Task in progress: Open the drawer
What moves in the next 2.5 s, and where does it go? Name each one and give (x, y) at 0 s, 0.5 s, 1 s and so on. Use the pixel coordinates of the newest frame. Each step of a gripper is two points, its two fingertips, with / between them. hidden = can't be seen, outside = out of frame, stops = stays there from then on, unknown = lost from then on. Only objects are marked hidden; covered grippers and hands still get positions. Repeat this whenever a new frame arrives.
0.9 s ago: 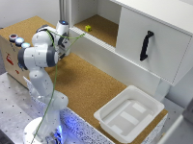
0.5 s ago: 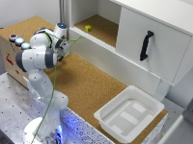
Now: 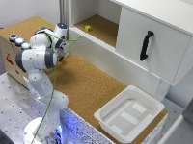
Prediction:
wooden drawer with black handle: (31, 49) (32, 49) (32, 49) (34, 51) (38, 54) (42, 58)
gripper: (60, 56)/(52, 50) (57, 54)/(54, 52) (57, 54)/(54, 53) (59, 56)/(57, 54) (64, 60)/(63, 58) (70, 63)/(68, 61)

